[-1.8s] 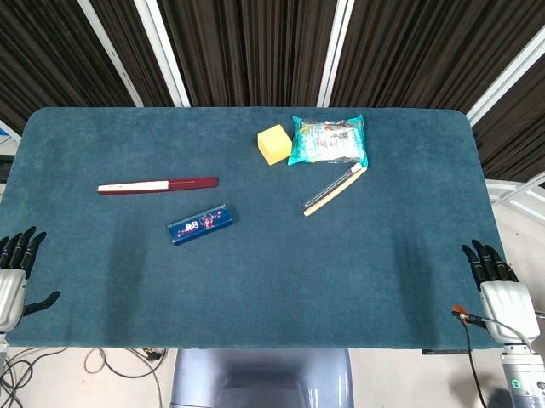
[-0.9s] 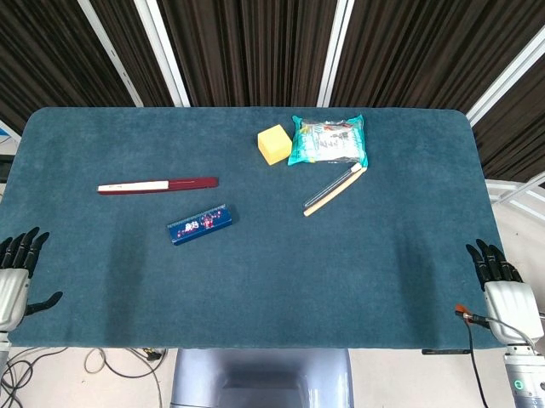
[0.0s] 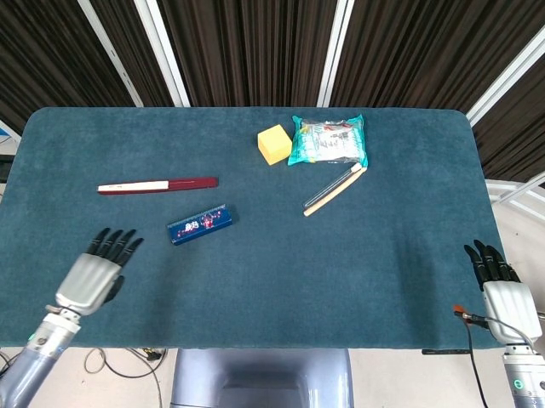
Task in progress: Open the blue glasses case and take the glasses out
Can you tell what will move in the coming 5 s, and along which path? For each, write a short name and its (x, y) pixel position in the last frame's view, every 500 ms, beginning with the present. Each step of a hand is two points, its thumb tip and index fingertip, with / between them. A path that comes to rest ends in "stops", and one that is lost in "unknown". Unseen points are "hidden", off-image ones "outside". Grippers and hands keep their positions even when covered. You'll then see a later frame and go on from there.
left robot hand: (122, 277)/(142, 240) (153, 272)/(173, 245) (173, 269)/(191, 249) (171, 266)/(189, 246) (160, 261)/(177, 241) (155, 265)/(174, 223) (165, 244)/(179, 200) (171, 238)/(185, 197) (175, 234)/(188, 196) stops
right robot hand: (455, 313)/(465, 246) (456, 312)/(467, 246) (457, 312)/(468, 246) (458, 312)/(469, 246) (459, 313)/(470, 246) (459, 313)/(470, 246) (460, 311)/(472, 245) (462, 310)/(475, 245) stops

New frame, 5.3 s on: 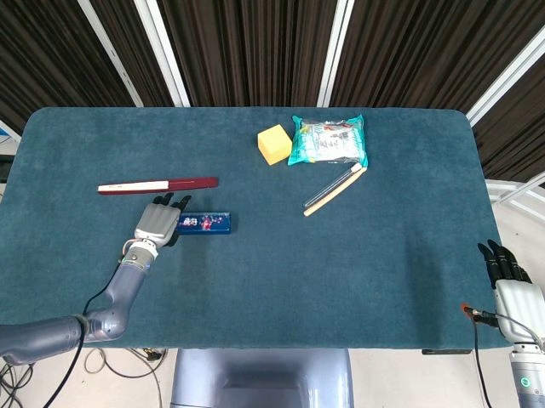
blue glasses case: (199, 224) (200, 222) (200, 221) (200, 219) (200, 214) (200, 210) (200, 210) (197, 212) (182, 221) (173, 247) (189, 262)
wire-rimmed glasses: hidden hidden hidden hidden (198, 223) (198, 223) (198, 223) (196, 224) (186, 233) (183, 245) hidden
left robot hand: (179, 233)/(191, 196) (179, 230)/(190, 195) (179, 227)/(189, 193) (179, 217)/(188, 185) (180, 208)/(188, 174) (181, 219)/(190, 180) (167, 245)/(178, 212) (163, 254)/(174, 225) (152, 270)/(162, 242) (175, 291)/(188, 266) (202, 279)/(214, 249)

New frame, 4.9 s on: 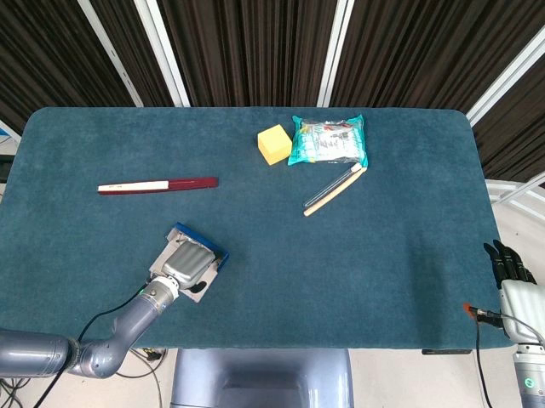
blue glasses case: (189, 262) (189, 262) (189, 262) (190, 269) (181, 275) (181, 275) (181, 275) (181, 275) (181, 274) (177, 263) (171, 248)
wire-rimmed glasses: hidden (199, 250) (199, 250) (193, 254) (184, 260) (184, 260) (184, 260) (184, 260) (184, 259) (181, 248) (174, 235)
left robot hand: (205, 284)/(216, 256) (188, 258)/(204, 220) (178, 254)/(192, 218) (162, 259)/(173, 232) (154, 264)/(163, 237) (172, 255)/(176, 232) (180, 255)/(182, 239) (179, 256)/(181, 243) (180, 254)/(182, 242) (177, 244)/(179, 232) (169, 230)/(170, 217)

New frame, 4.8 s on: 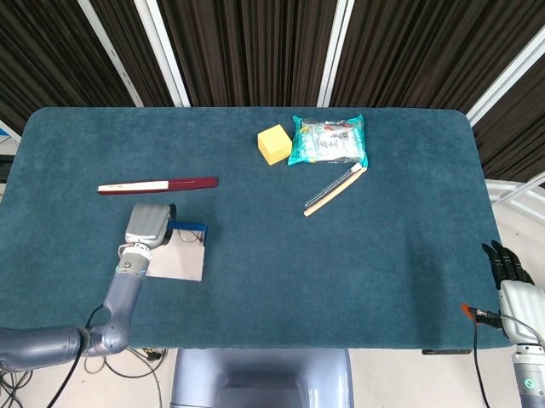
blue glasses case: (174, 249) (166, 246) (161, 246) (158, 246) (154, 248) (150, 250) (148, 246) stops
wire-rimmed glasses: (176, 235) (170, 236) (165, 238) (161, 239) (157, 242) (154, 244) (152, 244) (153, 255) (157, 276) stops
left robot hand: (171, 231)/(173, 218) (164, 229)/(167, 215) (160, 229)/(163, 214) (156, 229)/(160, 214) (154, 231)/(158, 216) (151, 232)/(156, 217) (149, 230)/(154, 215) (148, 229)/(152, 213) (145, 231)/(149, 212) (152, 240)/(155, 215) (153, 271)/(154, 256)

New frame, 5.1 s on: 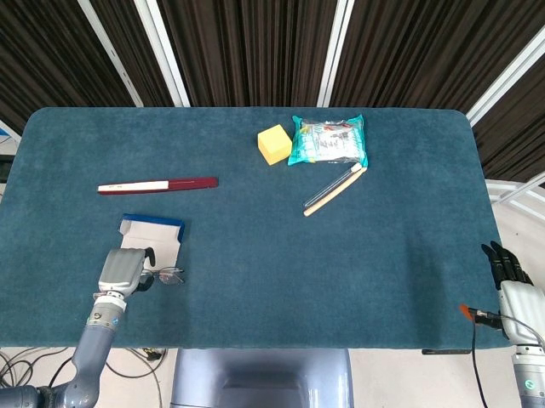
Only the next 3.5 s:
wire-rimmed glasses: (157, 276) (157, 276) (157, 276) (157, 276) (158, 275) (167, 271) (198, 268) (227, 264)
left robot hand: (152, 278)/(153, 264) (152, 277)/(151, 265) (157, 277)/(158, 269) (157, 276)/(158, 270) (158, 276)/(159, 270) (166, 272)/(168, 266) (197, 270)/(199, 263) (224, 269)/(227, 253)

